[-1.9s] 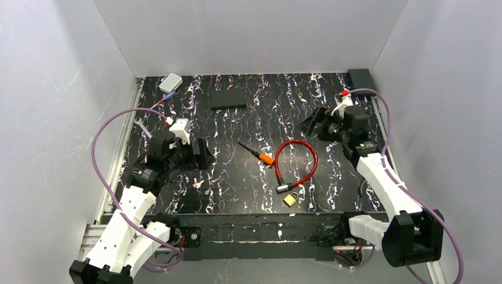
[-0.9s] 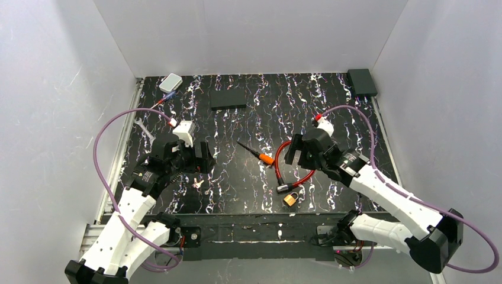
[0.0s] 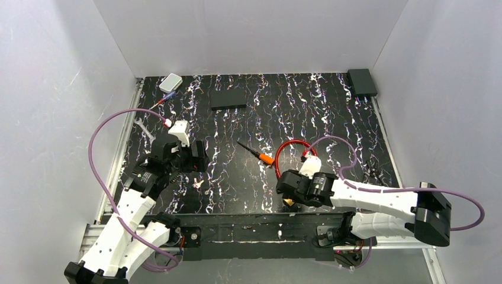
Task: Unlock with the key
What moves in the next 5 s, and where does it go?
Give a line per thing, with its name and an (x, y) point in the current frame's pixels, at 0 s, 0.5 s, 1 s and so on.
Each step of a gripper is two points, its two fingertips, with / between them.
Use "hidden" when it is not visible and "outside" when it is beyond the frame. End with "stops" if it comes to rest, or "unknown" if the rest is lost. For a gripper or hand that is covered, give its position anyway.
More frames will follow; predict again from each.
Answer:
brass padlock: (289, 201) hidden hidden (288, 205) (283, 202) (261, 191) (244, 182) (239, 176) hidden hidden hidden
left gripper: (209, 160)/(206, 168) (209, 160)/(206, 168) (209, 160)/(206, 168) (209, 160)/(206, 168) (209, 160)/(205, 168) (208, 160)/(205, 168) (204, 159)/(201, 167) (202, 158)/(200, 167) (198, 158)/(196, 167) (193, 159)/(192, 168) (192, 159)/(191, 169)
right gripper: (282, 200)/(296, 207) (281, 205)/(294, 209) (281, 207)/(295, 209) (282, 207)/(294, 208) (277, 204)/(289, 205) (255, 192)/(266, 193) (239, 183)/(249, 183) (232, 176)/(246, 175) (219, 183)/(232, 182) (207, 192)/(219, 191) (207, 195)/(219, 195)

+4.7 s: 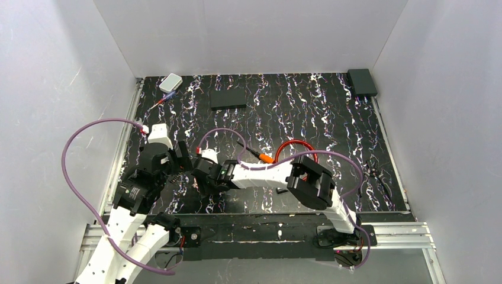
left gripper: (191, 159)/(191, 169) (193, 160)/(192, 169) (194, 160)/(193, 170) (196, 160)/(194, 170) (212, 168)/(205, 179) (228, 169)/(221, 184) (230, 161)/(230, 179) (231, 161)/(230, 175) (232, 163)/(231, 169) (232, 164)/(232, 167) (231, 162)/(231, 165)
right gripper: (203, 195)/(215, 194) (210, 196)/(221, 196) (217, 198)/(227, 197) (224, 199)/(234, 199) (238, 192)/(248, 196) (242, 173)/(253, 188) (235, 167)/(246, 185) (229, 166)/(240, 183) (228, 166)/(239, 183) (227, 169)/(238, 186) (225, 171)/(239, 188)

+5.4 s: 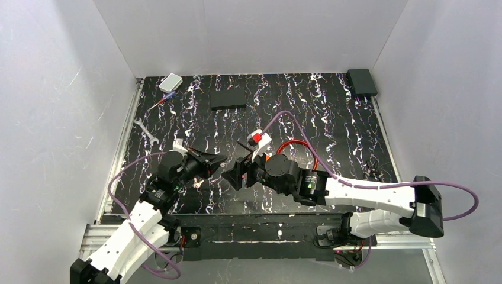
left gripper: (227, 156)/(227, 158) (212, 144)/(211, 146) (213, 142)/(213, 144) (212, 140)/(212, 143) (211, 138)/(210, 140) (211, 137)/(210, 140) (211, 137)/(210, 139) (209, 136)/(212, 141) (209, 136)/(212, 143) (216, 139)/(223, 148) (228, 151)/(234, 162)
right gripper: (222, 174)/(237, 189) (220, 172)/(239, 184) (217, 159)/(213, 175) (214, 150)/(208, 164) (205, 149)/(202, 157) (204, 150)/(202, 155) (204, 150)/(203, 153) (207, 153)/(207, 156) (219, 159)/(219, 162) (241, 165)/(241, 168) (259, 177)/(259, 179)

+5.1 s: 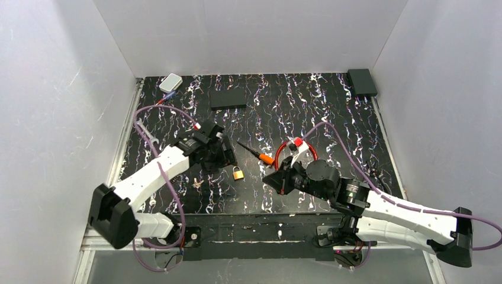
left gripper: (231, 154)/(236, 165) (245, 168)/(234, 171) (245, 174)/(233, 177) (244, 175)/(234, 178) (244, 174)/(234, 176) (243, 171)/(234, 174) (242, 165)/(235, 171) stops
right gripper: (263, 179)/(263, 181) (272, 181)/(272, 184) (275, 183)/(275, 185) (275, 183)/(275, 186) (271, 186)/(271, 189) (264, 190)/(264, 192) (252, 193)/(253, 195) (246, 188)/(247, 191) (242, 184)/(242, 186) (237, 179)/(238, 181) (236, 178)/(237, 180)

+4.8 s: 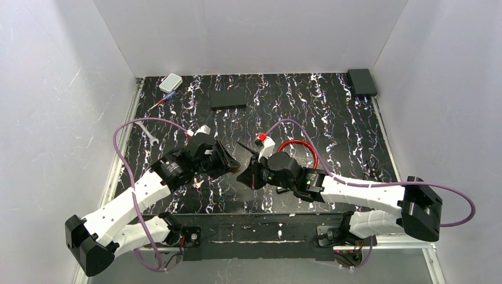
right gripper: (236, 178)/(237, 180) (235, 177)/(236, 180) (237, 174)/(238, 177) (238, 170)/(239, 172) (242, 167)/(243, 170) (245, 166)/(246, 169) stops

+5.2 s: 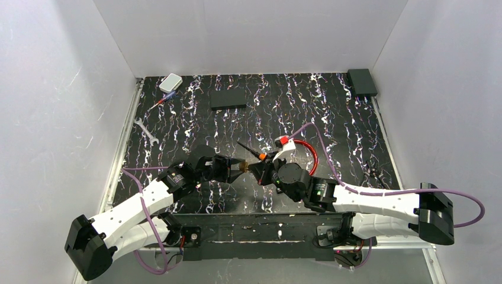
brass padlock: (242, 166) (242, 166) (242, 166) (242, 165) (242, 163) (242, 162) (242, 161) (241, 160) (240, 159) stops
small silver key: (249, 167) (249, 167) (249, 167) (248, 166) (249, 166) (250, 164) (250, 162) (248, 162) (246, 160) stops
left gripper: (245, 160)/(241, 173) (245, 160)/(241, 173) (245, 160)/(241, 172) (245, 159)/(241, 171) (246, 158)/(242, 169) (246, 156)/(243, 168) (246, 155)/(243, 167) (245, 154)/(241, 166) (243, 153)/(240, 165) (242, 152)/(239, 164) (241, 150)/(238, 162)
right gripper: (249, 166)/(249, 169) (249, 165)/(249, 168) (248, 164)/(249, 168) (247, 163)/(248, 167) (249, 164)/(249, 167) (249, 163)/(250, 166) (249, 161)/(250, 165) (247, 161)/(248, 164) (245, 160)/(246, 163) (244, 158)/(245, 161) (243, 155)/(244, 158)

